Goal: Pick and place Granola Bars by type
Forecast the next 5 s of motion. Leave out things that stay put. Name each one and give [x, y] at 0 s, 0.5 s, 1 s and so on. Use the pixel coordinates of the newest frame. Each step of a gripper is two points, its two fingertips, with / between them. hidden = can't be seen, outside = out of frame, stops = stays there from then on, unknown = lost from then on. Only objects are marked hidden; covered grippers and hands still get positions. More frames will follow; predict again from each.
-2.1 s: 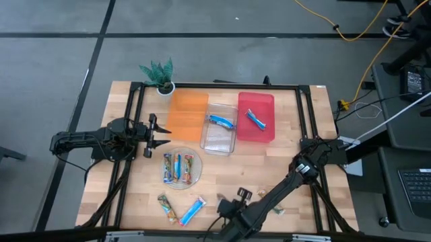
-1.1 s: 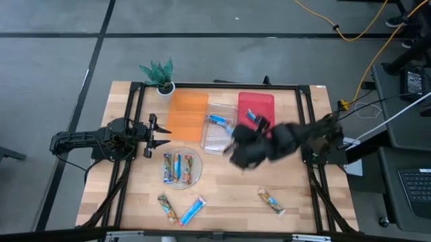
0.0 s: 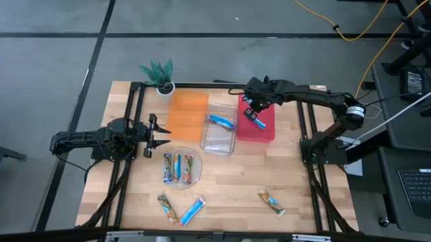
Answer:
light blue and silver granola bar: [251, 104] [259, 108] [259, 110] stops
robot's right gripper: [253, 108]/[254, 106] [260, 113]/[261, 111] [260, 112]/[261, 111] [257, 114]/[261, 111] [245, 115]/[249, 111] [239, 129]/[242, 123] [251, 157]/[254, 151] [259, 179]/[262, 174] [263, 198]/[266, 192] [262, 203]/[270, 192] [263, 200]/[271, 190]

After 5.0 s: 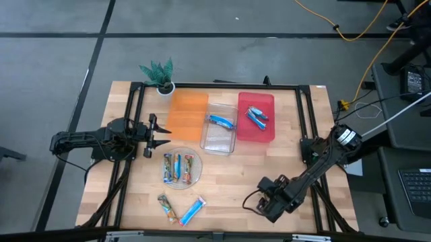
nut granola bar with light blue label: [271, 202] hidden hidden hidden hidden [214, 147] [203, 142] [200, 135] [199, 133] [198, 131] [197, 129]
robot's left gripper: [172, 133]/[171, 141] [172, 133]/[171, 141] [172, 133]/[171, 141] [172, 133]/[171, 141] [172, 133]/[171, 141] [171, 130]/[170, 137] [172, 128]/[172, 135] [174, 129]/[172, 137] [188, 120]/[188, 135] [205, 122]/[204, 138] [208, 123]/[208, 132]
robot's right gripper: [263, 200]/[271, 190] [263, 198]/[270, 190] [265, 196]/[267, 193] [254, 192]/[256, 189] [229, 161]/[231, 157] [207, 147]/[208, 142] [195, 143]/[195, 138] [191, 134]/[191, 129] stops

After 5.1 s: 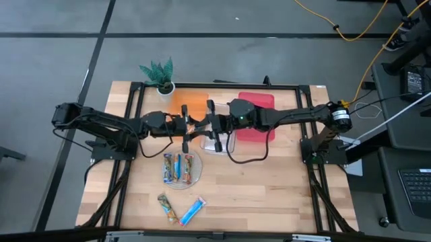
nut granola bar with light blue label: [197, 129] [193, 123] [187, 117] [186, 111] [187, 110] [190, 114] [192, 118] stops
robot's left gripper: [207, 124]/[208, 130] [201, 121]/[201, 123] [194, 116]/[194, 118] [185, 107]/[186, 108] [183, 111]/[184, 112] [183, 109]/[185, 113] [184, 105]/[188, 112] [185, 107]/[189, 115] [185, 114]/[188, 122] [187, 139]/[187, 148] [187, 152]/[188, 161]
robot's right gripper: [192, 134]/[191, 129] [203, 127]/[202, 123] [226, 124]/[226, 119] [240, 133]/[240, 128] [242, 136]/[242, 131] [242, 131]/[242, 126] [246, 126]/[247, 122] [262, 123]/[262, 119] stops

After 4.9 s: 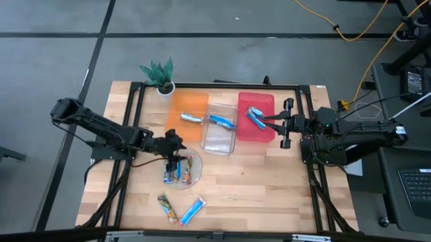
nut granola bar with red label: [188, 169] [188, 169] [188, 169] [188, 169] hidden hidden hidden [199, 164] [211, 159] [215, 140] [222, 128]
robot's left gripper: [187, 149]/[188, 158] [187, 158]/[187, 167] [185, 161]/[186, 172] [188, 162]/[190, 172] [186, 157]/[190, 168] [187, 159]/[189, 165] [190, 163]/[190, 165] [203, 164]/[203, 167] [212, 158]/[212, 160] [217, 134]/[217, 136] [220, 121]/[221, 123]

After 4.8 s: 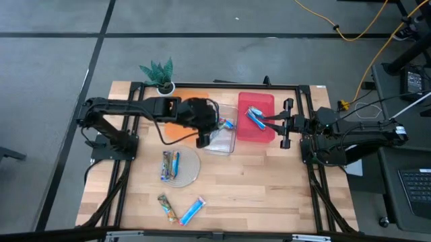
nut granola bar with red label: [217, 129] [229, 126] [240, 123] [246, 121] [249, 122] [250, 126] [251, 129] [251, 131] stops
robot's left gripper: [218, 125]/[218, 127] [226, 119]/[226, 121] [246, 117]/[246, 119] [250, 116]/[250, 118] [251, 119]/[251, 121] [252, 119]/[252, 121] [255, 126]/[254, 127] [254, 126]/[254, 127] [255, 124]/[254, 130] [250, 113]/[249, 121] [228, 108]/[228, 115]

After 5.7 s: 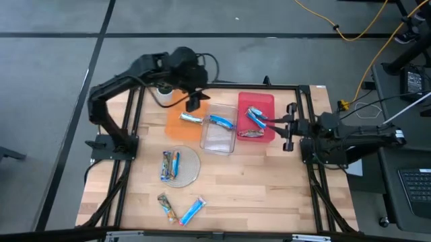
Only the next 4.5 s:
robot's left gripper: [208, 89]/[209, 98] [183, 82]/[185, 92] [166, 104]/[168, 113] [168, 127]/[170, 135] [169, 139]/[172, 145] [165, 148]/[169, 153] [163, 151]/[167, 159] [164, 151]/[170, 161] [164, 151]/[169, 160] [168, 155]/[170, 158]
robot's right gripper: [267, 126]/[267, 121] [269, 139]/[269, 135] stops

